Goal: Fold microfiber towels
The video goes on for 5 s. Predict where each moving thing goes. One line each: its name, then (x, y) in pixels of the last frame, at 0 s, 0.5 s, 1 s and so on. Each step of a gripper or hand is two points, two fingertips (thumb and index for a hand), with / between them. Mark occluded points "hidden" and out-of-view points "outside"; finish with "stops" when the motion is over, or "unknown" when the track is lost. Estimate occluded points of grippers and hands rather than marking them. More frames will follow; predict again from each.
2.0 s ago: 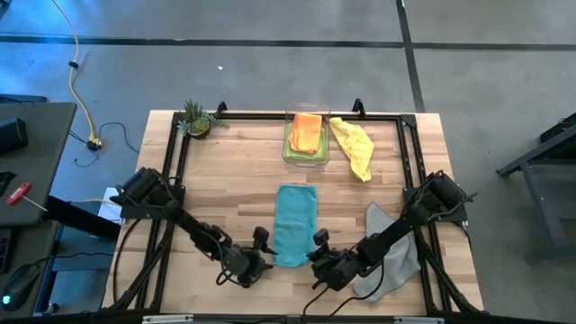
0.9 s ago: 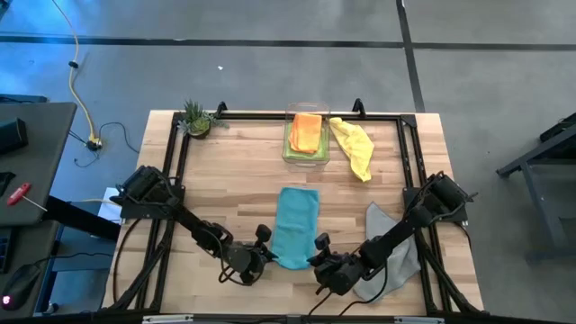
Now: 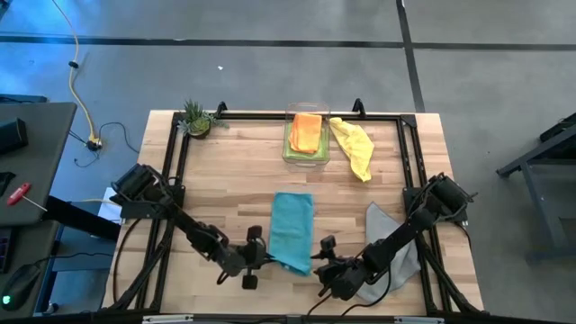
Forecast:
robot's right gripper: (313, 271)/(311, 258) (311, 275)/(307, 264) (307, 272)/(304, 265) (308, 269)/(307, 266) (310, 277)/(308, 268) (302, 276)/(302, 276) (309, 272)/(308, 272) (314, 277)/(313, 266) (306, 272)/(306, 263) (305, 274)/(305, 265) (305, 275)/(305, 267)

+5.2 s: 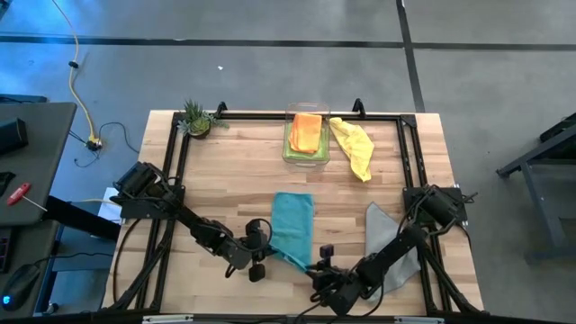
teal microfiber towel: (292, 229) (290, 229) (288, 228) (287, 223) (286, 220) (286, 217) (286, 215) stops
robot's left gripper: (277, 251)/(277, 251) (276, 250)/(276, 250) (274, 247)/(274, 247) (272, 221)/(272, 221) (270, 214)/(270, 214) (270, 209)/(270, 209) (269, 203)/(269, 203) (268, 198)/(269, 199) (265, 192)/(269, 200) (273, 204)/(273, 204) (275, 199)/(275, 207)
robot's right gripper: (305, 271)/(305, 267) (309, 265)/(309, 265) (310, 255)/(310, 255) (305, 226)/(305, 226) (306, 213)/(306, 213) (304, 205)/(304, 205) (304, 201)/(304, 201) (302, 196)/(303, 194) (307, 196)/(310, 186) (302, 205)/(303, 202) (299, 207)/(299, 202)

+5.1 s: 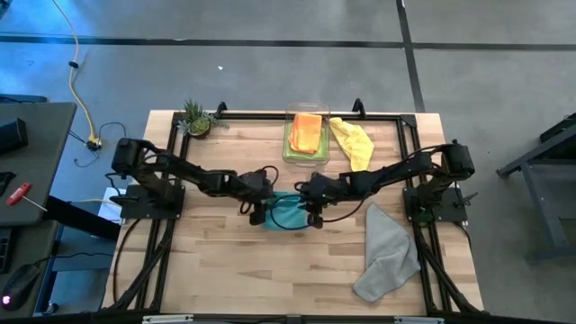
robot's left gripper: (276, 198)/(276, 207) (280, 199)/(280, 199) (280, 195)/(280, 195) (278, 192)/(278, 192) (277, 191)/(277, 191) (276, 187)/(278, 192) (273, 205)/(273, 208) (277, 216)/(277, 217) (277, 221)/(277, 221) (274, 221)/(274, 221) (272, 221)/(272, 221)
robot's right gripper: (298, 208)/(299, 203) (299, 208)/(300, 203) (300, 209)/(300, 204) (299, 216)/(299, 211) (300, 224)/(300, 220) (300, 224)/(301, 220) (304, 211)/(304, 209) (296, 201)/(296, 201) (298, 191)/(298, 191) stops

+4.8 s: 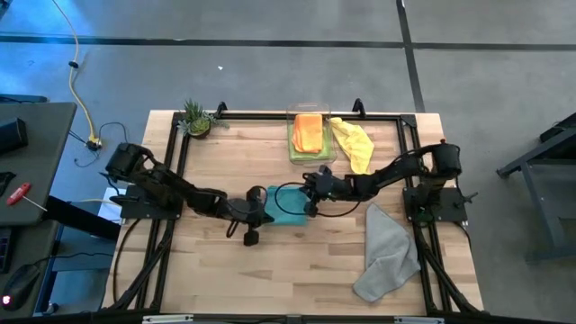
robot's left gripper: (274, 221)/(274, 221) (270, 211)/(270, 211) (272, 203)/(272, 203) (279, 204)/(279, 204) (280, 205)/(280, 205) (278, 197)/(278, 197) (274, 192)/(274, 192) (276, 194)/(276, 194) (272, 190)/(272, 190) (272, 198)/(272, 198) (268, 221)/(268, 225)
robot's right gripper: (300, 189)/(300, 189) (295, 205)/(295, 205) (290, 217)/(290, 217) (294, 227)/(294, 227) (297, 235)/(297, 235) (297, 208)/(297, 208) (298, 204)/(298, 204) (298, 205)/(298, 205) (296, 204)/(296, 204) (298, 230)/(298, 226) (301, 232)/(302, 221)

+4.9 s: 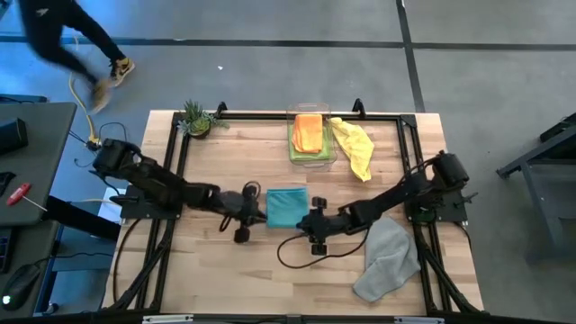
teal microfiber towel: (287, 208) (290, 208) (293, 208) (297, 208) (301, 209) stops
robot's left gripper: (268, 218)/(267, 220) (270, 221)/(269, 231) (270, 222)/(269, 230) (270, 219)/(270, 227) (279, 222)/(278, 230) (298, 225)/(296, 239) (295, 223)/(295, 226) (298, 225)/(298, 226) (302, 223)/(302, 223) (302, 223)/(302, 223) (302, 220)/(303, 228)
robot's right gripper: (301, 233)/(301, 223) (304, 230)/(304, 221) (312, 220)/(312, 219) (325, 226)/(325, 221) (324, 227)/(325, 215) (321, 225)/(323, 213) (316, 229)/(316, 216) (312, 232)/(312, 219) (310, 227)/(310, 211) (310, 224)/(309, 219) (309, 221)/(309, 221)

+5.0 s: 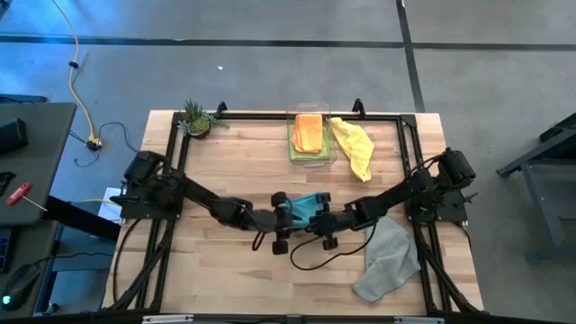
teal microfiber towel: (304, 210) (305, 210) (304, 210) (303, 208) (301, 154) (307, 125) (309, 118) (308, 117) (308, 118) (307, 119) (306, 128)
human hand: outside outside outside outside outside outside (355, 322)/(357, 320) (351, 322)/(354, 318) (346, 322)/(348, 315) (340, 321)/(341, 312) outside
robot's left gripper: (302, 220)/(303, 228) (285, 217)/(286, 228) (268, 211)/(269, 221) (266, 209)/(267, 218) (254, 202)/(254, 206) (254, 203)/(254, 205) stops
robot's right gripper: (309, 221)/(309, 221) (309, 221)/(309, 221) (309, 220)/(309, 220) (307, 206)/(307, 206) (303, 156)/(303, 156) (311, 121)/(311, 121) (312, 114)/(312, 114) (310, 111)/(310, 111) (308, 101)/(308, 101) (310, 116)/(310, 116) (306, 134)/(306, 133)

